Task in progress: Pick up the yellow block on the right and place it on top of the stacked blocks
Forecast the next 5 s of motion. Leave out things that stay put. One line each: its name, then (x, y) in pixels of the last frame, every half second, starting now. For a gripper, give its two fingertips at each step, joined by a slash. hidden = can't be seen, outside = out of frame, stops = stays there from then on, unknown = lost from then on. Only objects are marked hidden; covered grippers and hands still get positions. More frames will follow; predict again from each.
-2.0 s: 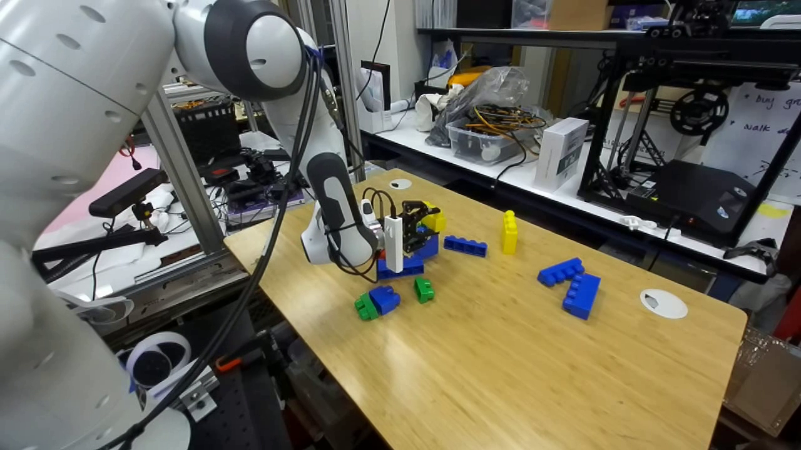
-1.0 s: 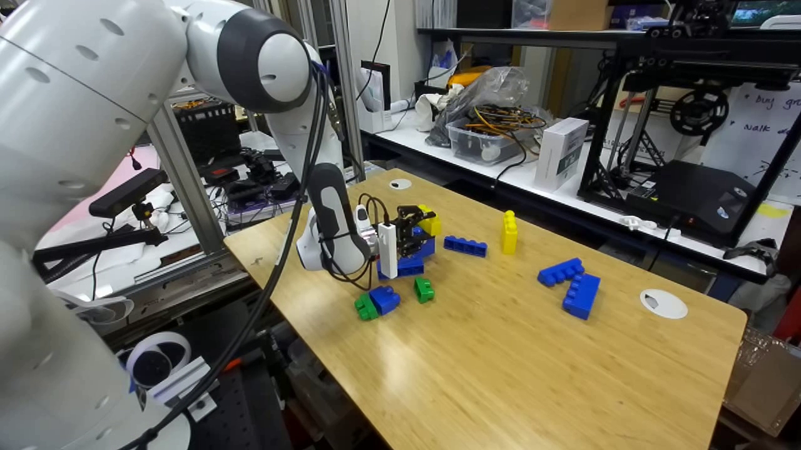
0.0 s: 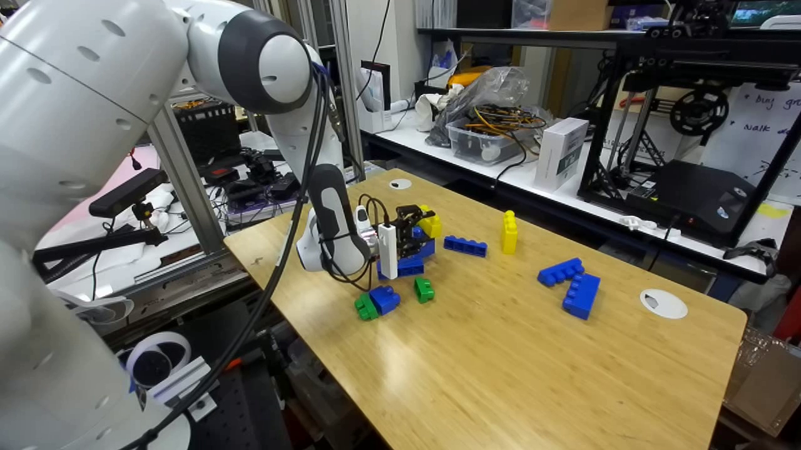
gripper: (430, 215)/(430, 237) (426, 215)/(425, 243) (422, 213)/(419, 242) (423, 207)/(420, 236) (402, 189)/(398, 219) (394, 159)/(387, 191) (464, 179)/(444, 209) (458, 234)/(429, 254) (457, 184)/(426, 199) (468, 169)/(437, 183) (469, 172)/(438, 185)

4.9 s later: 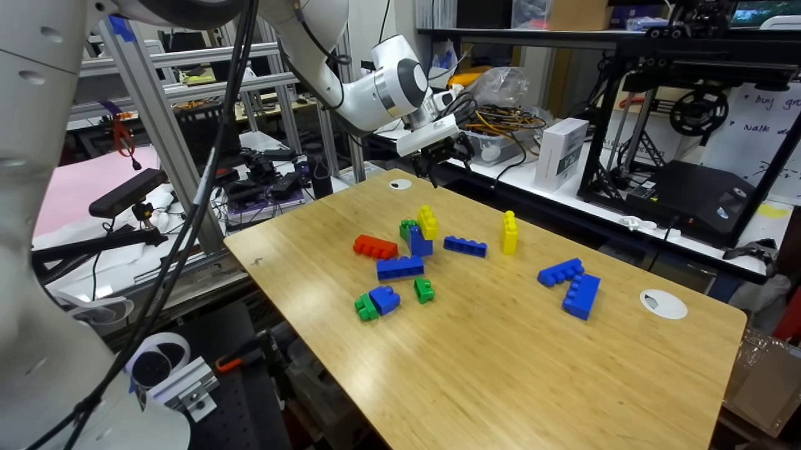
gripper: (469, 172)/(437, 185) (469, 172)/(438, 185) (468, 169)/(436, 177) (458, 163)/(428, 165) (447, 172)/(433, 171) (437, 184)/(437, 184) (433, 191)/(433, 191) (431, 198)/(431, 197) (430, 203)/(429, 203) (428, 204)/(427, 204) (422, 206)/(421, 206)

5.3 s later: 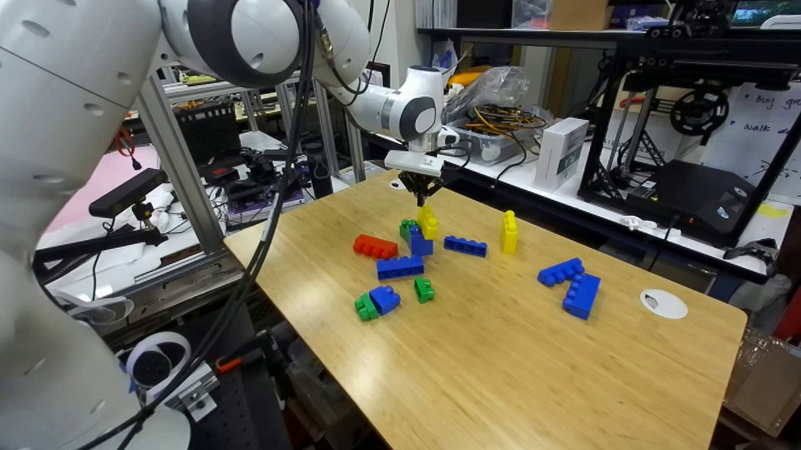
gripper: (422, 205)/(421, 205) (428, 203)/(428, 203) (426, 208)/(426, 208) (423, 205)/(422, 205) (422, 205)/(422, 205) (422, 209)/(422, 209) (422, 209)/(422, 209) (425, 197)/(425, 197) (434, 149)/(433, 149) (427, 151)/(418, 150) (417, 193)/(395, 186)

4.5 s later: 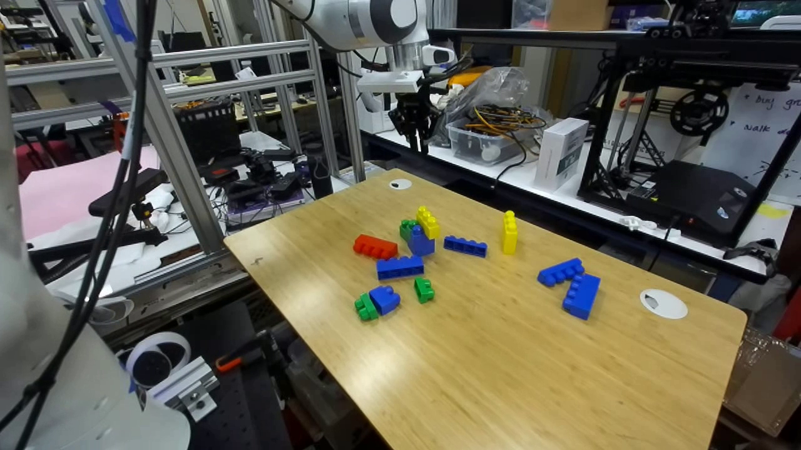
gripper: (426, 153)/(417, 152) (417, 195)/(395, 188) (424, 216)/(398, 205) stops

